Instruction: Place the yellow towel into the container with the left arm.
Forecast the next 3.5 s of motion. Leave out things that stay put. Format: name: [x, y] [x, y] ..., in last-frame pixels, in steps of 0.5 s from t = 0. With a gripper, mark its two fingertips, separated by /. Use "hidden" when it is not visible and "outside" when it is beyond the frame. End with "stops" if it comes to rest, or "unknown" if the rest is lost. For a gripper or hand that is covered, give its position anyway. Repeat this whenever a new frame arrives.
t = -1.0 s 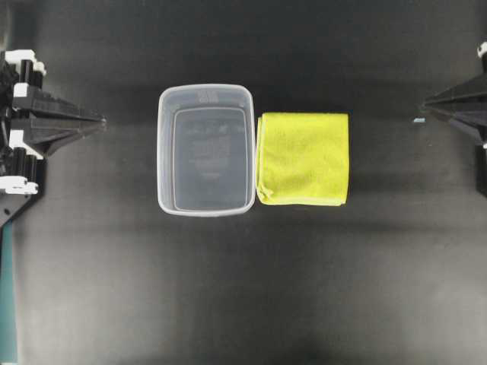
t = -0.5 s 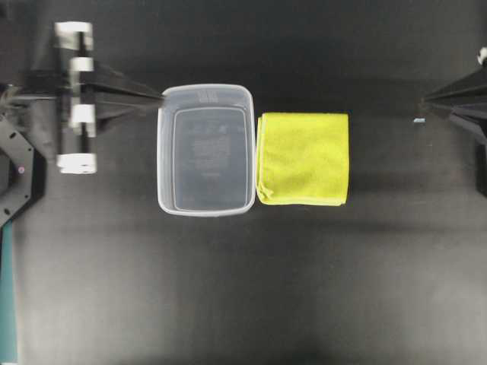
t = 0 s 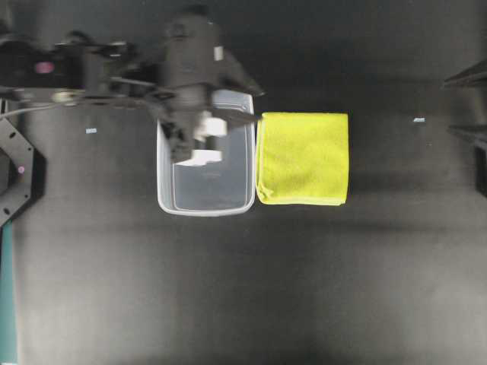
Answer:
yellow towel: [303, 159] [303, 159] [303, 159] [305, 157] [306, 146] [232, 145] [207, 147] [208, 154]
left gripper: [264, 93]/[260, 119] [324, 96]/[319, 130] [309, 124]/[304, 157] [300, 147]/[299, 154] [302, 135]/[301, 141] [224, 134]/[222, 140] [200, 136]/[198, 142] [201, 132]/[197, 152]
right gripper: [443, 83]/[448, 129] [456, 75]/[458, 123] [458, 75]/[462, 122] [461, 74]/[464, 122] [466, 73]/[469, 122] [467, 74]/[471, 121] [465, 75]/[469, 121] [463, 77]/[466, 123]

